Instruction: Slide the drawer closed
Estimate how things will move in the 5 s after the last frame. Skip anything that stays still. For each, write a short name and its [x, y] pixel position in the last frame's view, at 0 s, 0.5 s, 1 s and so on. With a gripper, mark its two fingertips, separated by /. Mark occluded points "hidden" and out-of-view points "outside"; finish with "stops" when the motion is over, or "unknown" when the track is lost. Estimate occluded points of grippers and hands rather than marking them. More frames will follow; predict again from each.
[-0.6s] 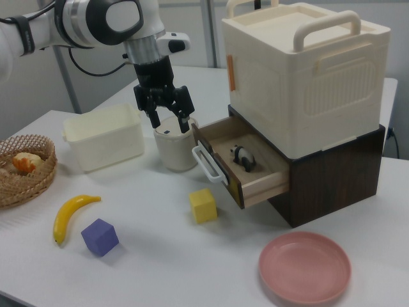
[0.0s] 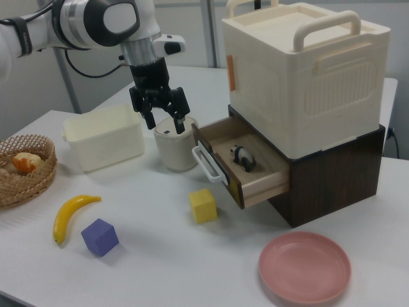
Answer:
gripper: [181, 133]/[155, 129] [182, 135]/[156, 131] [190, 134]/[163, 129] [188, 131]/[162, 127] [187, 133]/[163, 127] [186, 136]/[162, 131] [174, 133]/[150, 128] [177, 134]/[152, 129] stops

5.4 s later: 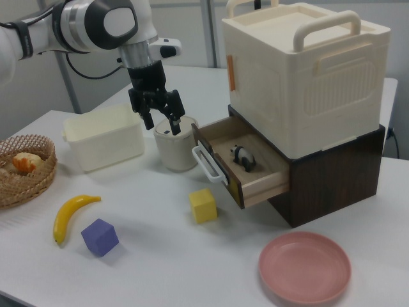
wooden drawer with white handle: [249, 155] [249, 155] [249, 155] [249, 155] [249, 155] [255, 153] [269, 149] [281, 145] [286, 142] [290, 140] [290, 140]
gripper: [177, 134]/[153, 129] [177, 136]/[150, 133] [178, 141]/[151, 138] [187, 165]/[162, 160] [191, 180]/[179, 175] [202, 177]/[194, 171] [214, 170]/[206, 164] [236, 163]/[228, 156] [249, 158]/[241, 150] [206, 162]/[191, 156] [162, 140]/[138, 136]

